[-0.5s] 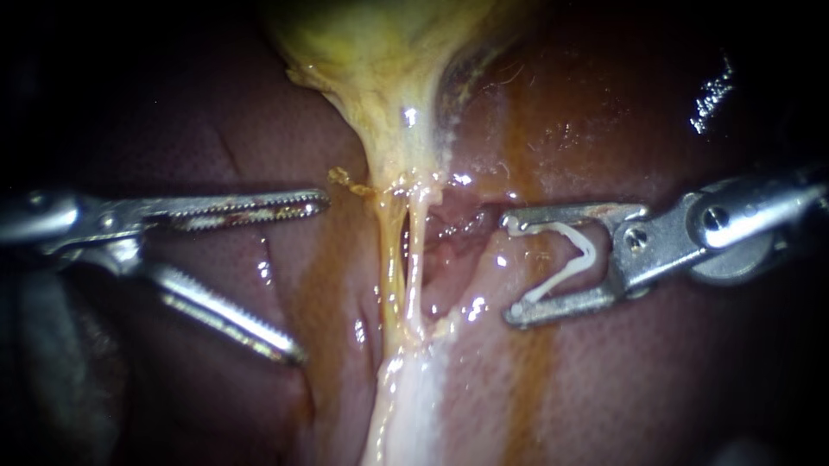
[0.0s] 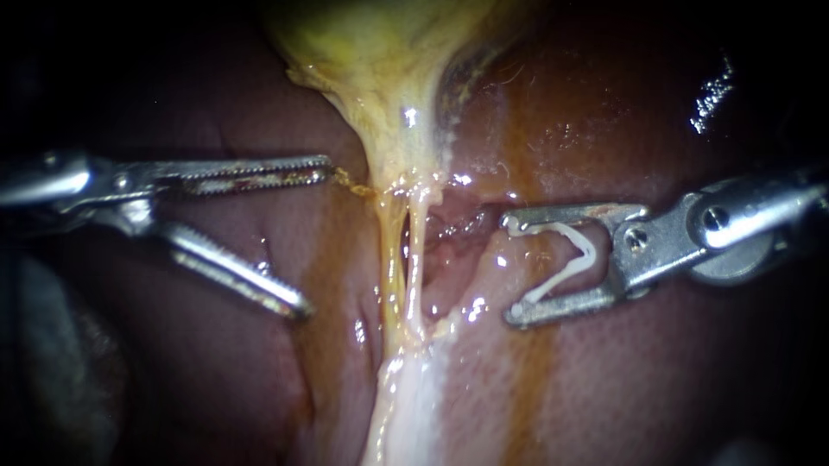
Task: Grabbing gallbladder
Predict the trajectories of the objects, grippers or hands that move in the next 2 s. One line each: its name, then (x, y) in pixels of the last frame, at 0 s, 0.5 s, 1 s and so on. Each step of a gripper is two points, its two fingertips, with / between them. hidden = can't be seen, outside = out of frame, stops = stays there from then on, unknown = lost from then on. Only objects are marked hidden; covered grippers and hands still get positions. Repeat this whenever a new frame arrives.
yellow-green gallbladder: (402, 62) (402, 62) (403, 61) (397, 50) (388, 47)
left gripper: (333, 167)/(311, 313) (369, 155)/(355, 254) (381, 181)/(376, 212) (363, 146)/(359, 165) (343, 129)/(340, 147)

